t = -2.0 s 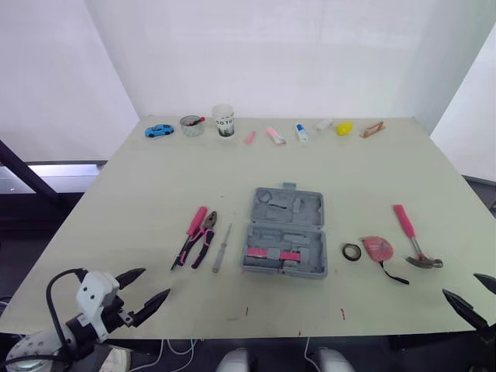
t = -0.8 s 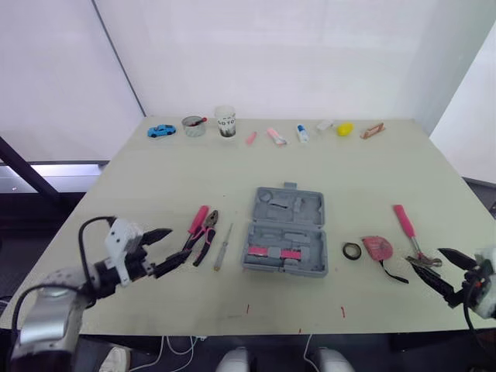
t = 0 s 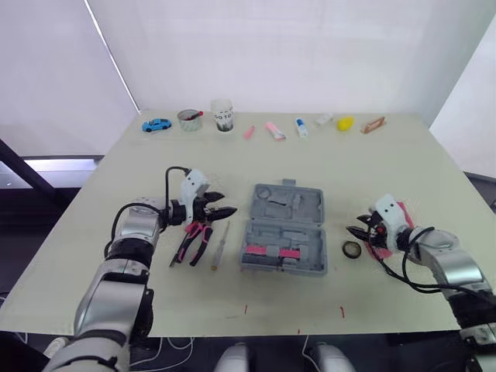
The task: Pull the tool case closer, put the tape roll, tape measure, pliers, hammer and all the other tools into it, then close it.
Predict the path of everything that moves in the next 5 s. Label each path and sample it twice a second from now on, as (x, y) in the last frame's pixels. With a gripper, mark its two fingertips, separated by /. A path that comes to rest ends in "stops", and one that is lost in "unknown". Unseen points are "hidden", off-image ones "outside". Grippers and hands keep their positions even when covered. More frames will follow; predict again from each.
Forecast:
grey plastic tool case: (285, 229) (285, 229) (285, 228) (284, 228) (284, 228) (284, 228) (291, 238) (296, 256) (296, 283) (295, 292) (294, 295)
left gripper: (225, 195)/(237, 209) (230, 203)/(238, 212) (235, 211)/(238, 216) (239, 217)/(241, 219) (250, 217)/(250, 219) (253, 218)/(253, 220) (257, 229)/(257, 231) (259, 245)/(259, 247) (256, 270)/(256, 272) (255, 279)/(255, 281) (254, 281)/(254, 283)
right gripper: (357, 218)/(346, 228) (341, 220)/(334, 226) (325, 222)/(322, 225) (318, 222)/(316, 223) (317, 221)/(316, 223) (318, 223)/(316, 224) (325, 232)/(323, 235) (330, 248)/(329, 250) (332, 272)/(331, 274) (332, 280)/(331, 282) (332, 282)/(330, 284)

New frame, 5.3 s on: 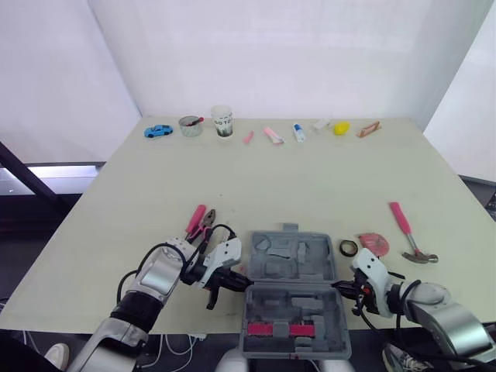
left gripper: (253, 282)/(253, 284) (253, 282)/(253, 284) (254, 282)/(254, 285) (254, 283)/(254, 285) (254, 283)/(254, 285) (253, 283)/(253, 286) (231, 272)/(232, 275) (157, 276)/(174, 285) (122, 297)/(148, 310) (151, 271)/(176, 291) (208, 230)/(225, 259)
right gripper: (332, 284)/(330, 285) (332, 284)/(330, 285) (332, 283)/(330, 285) (332, 283)/(331, 285) (332, 283)/(331, 284) (347, 283)/(345, 285) (381, 275)/(378, 277) (446, 286)/(429, 296) (463, 290)/(437, 306) (458, 274)/(432, 293) (415, 246)/(401, 274)

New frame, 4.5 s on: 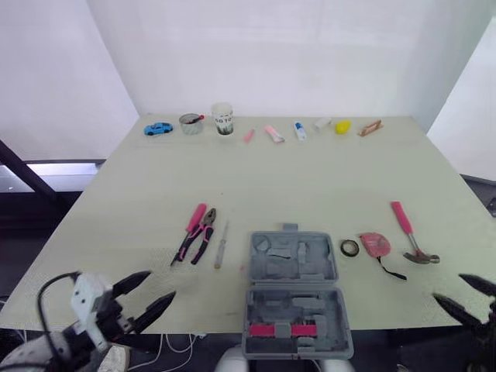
black tape roll: (350, 248) (350, 248) (350, 248) (350, 248) (350, 248) (350, 248) (350, 248) (352, 245) (356, 241) (314, 238) (264, 237)
left gripper: (151, 271)/(176, 291) (208, 230)/(225, 259) (221, 230)/(235, 263) (234, 230)/(244, 267) (246, 230)/(254, 270) (247, 230)/(255, 270) (248, 230)/(257, 269) (249, 229)/(258, 268) (250, 227)/(259, 267) (232, 229)/(246, 263) (206, 231)/(226, 258)
right gripper: (458, 274)/(432, 293) (415, 246)/(401, 274) (391, 246)/(383, 267) (368, 247)/(364, 261) (345, 247)/(346, 254) (345, 247)/(346, 254) (346, 247)/(346, 253) (349, 243)/(349, 250) (353, 237)/(354, 245) (312, 234)/(314, 242) (263, 233)/(266, 241)

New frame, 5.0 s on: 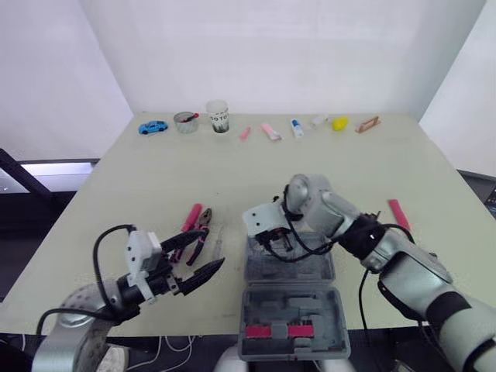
black tape roll: (264, 237) (256, 244) (257, 246) (255, 245) (254, 245) (253, 245) (254, 244) (255, 244) (256, 244) stops
left gripper: (206, 231)/(226, 258) (184, 229)/(208, 254) (185, 226)/(208, 250) (188, 224)/(211, 249) (191, 223)/(213, 248) (195, 222)/(215, 247) (195, 223)/(215, 248) (184, 224)/(206, 247) (142, 259)/(169, 274) (115, 281)/(145, 291) (164, 248)/(186, 270)
right gripper: (263, 233)/(266, 241) (256, 240)/(258, 247) (257, 242)/(259, 248) (255, 241)/(255, 247) (253, 240)/(252, 246) (251, 239)/(248, 245) (252, 229)/(249, 238) (282, 210)/(277, 217) (395, 260)/(372, 265) (474, 295)/(439, 301) (427, 254)/(396, 263)

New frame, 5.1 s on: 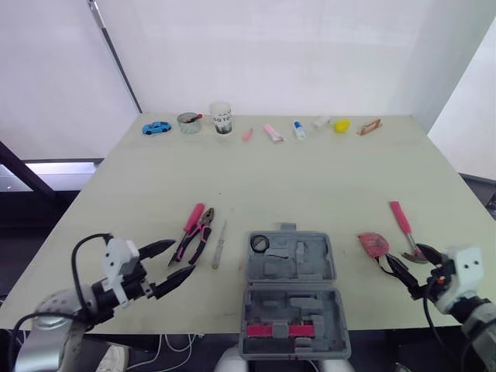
pink tape measure: (374, 244) (371, 243) (371, 243) (372, 245) (373, 267) (374, 283) (374, 286) (374, 286) (374, 285) (374, 283) (368, 276)
left gripper: (176, 241)/(196, 265) (234, 229)/(240, 267) (252, 224)/(254, 265) (261, 224)/(261, 265) (264, 226)/(262, 269) (263, 227)/(258, 271) (258, 226)/(251, 270) (253, 225)/(246, 269) (252, 227)/(245, 273) (251, 229)/(243, 276) (248, 229)/(240, 277)
right gripper: (415, 244)/(385, 253) (378, 264)/(368, 265) (379, 261)/(373, 260) (381, 262)/(378, 262) (379, 288)/(376, 289) (384, 303)/(375, 318) (392, 290)/(380, 321) (388, 268)/(385, 305) (380, 269)/(379, 303) (372, 269)/(374, 300) (362, 262)/(364, 291)

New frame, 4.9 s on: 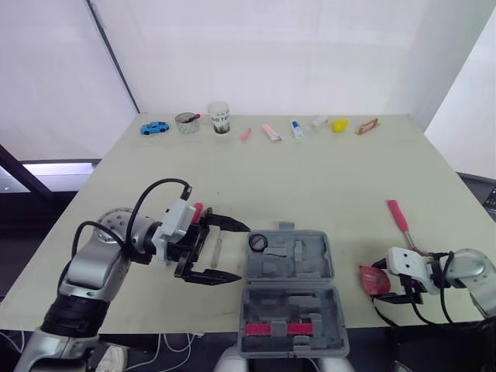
pink tape measure: (374, 281) (344, 255) (323, 243) (315, 247) (311, 243) (309, 236) stops
left gripper: (250, 230)/(242, 278) (239, 226)/(235, 270) (230, 223)/(229, 265) (226, 222)/(228, 263) (228, 221)/(230, 261) (232, 222)/(233, 262) (233, 219)/(234, 259) (234, 217)/(235, 257) (218, 223)/(224, 259) (192, 233)/(205, 262) (166, 244)/(185, 266)
right gripper: (368, 267)/(370, 296) (340, 243)/(340, 269) (318, 232)/(319, 257) (310, 236)/(312, 260) (309, 231)/(310, 254) (312, 222)/(312, 240) (312, 222)/(309, 236) (312, 222)/(306, 231) (331, 234)/(321, 243) (363, 246)/(347, 254) (395, 257)/(372, 265)

